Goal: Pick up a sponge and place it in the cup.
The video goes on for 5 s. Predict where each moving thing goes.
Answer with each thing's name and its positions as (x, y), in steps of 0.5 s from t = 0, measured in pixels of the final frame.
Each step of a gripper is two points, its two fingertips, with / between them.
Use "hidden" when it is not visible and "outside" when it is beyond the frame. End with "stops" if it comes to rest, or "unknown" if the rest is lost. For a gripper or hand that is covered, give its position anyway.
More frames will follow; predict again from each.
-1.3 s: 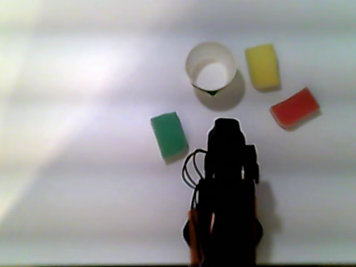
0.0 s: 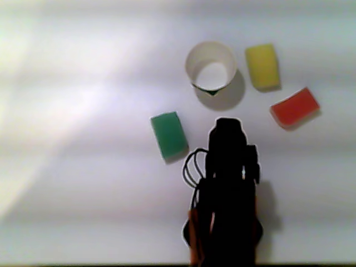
red sponge: (295, 108) (295, 108) (295, 108) (295, 108) (295, 108) (295, 108) (295, 108) hidden (289, 111) (280, 103) (255, 82)
black robot gripper: (228, 133)/(228, 138) (225, 133)/(225, 138) (234, 135)/(233, 139) (256, 119)/(252, 130) (278, 104)/(271, 121) (296, 90)/(285, 115) (299, 86)/(285, 119) (299, 95)/(288, 120) (296, 107)/(291, 117) (287, 101)/(283, 110) (261, 79)/(259, 88)

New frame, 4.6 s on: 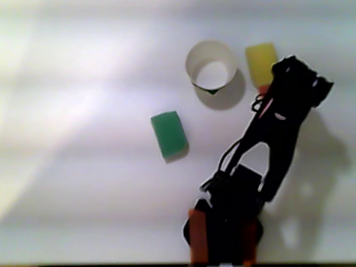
red sponge: (278, 101) (250, 78) (218, 51) (199, 43) (193, 54) (205, 64) (214, 66) stops
black robot gripper: (284, 100)/(280, 108) (255, 74)/(253, 83) (227, 48)/(226, 57) (209, 40)/(209, 49) (204, 39)/(206, 60) (209, 40)/(211, 66) (226, 43)/(227, 56) (233, 52)/(233, 57) (232, 64)/(232, 69) (231, 85)/(231, 89) (232, 128)/(231, 132)

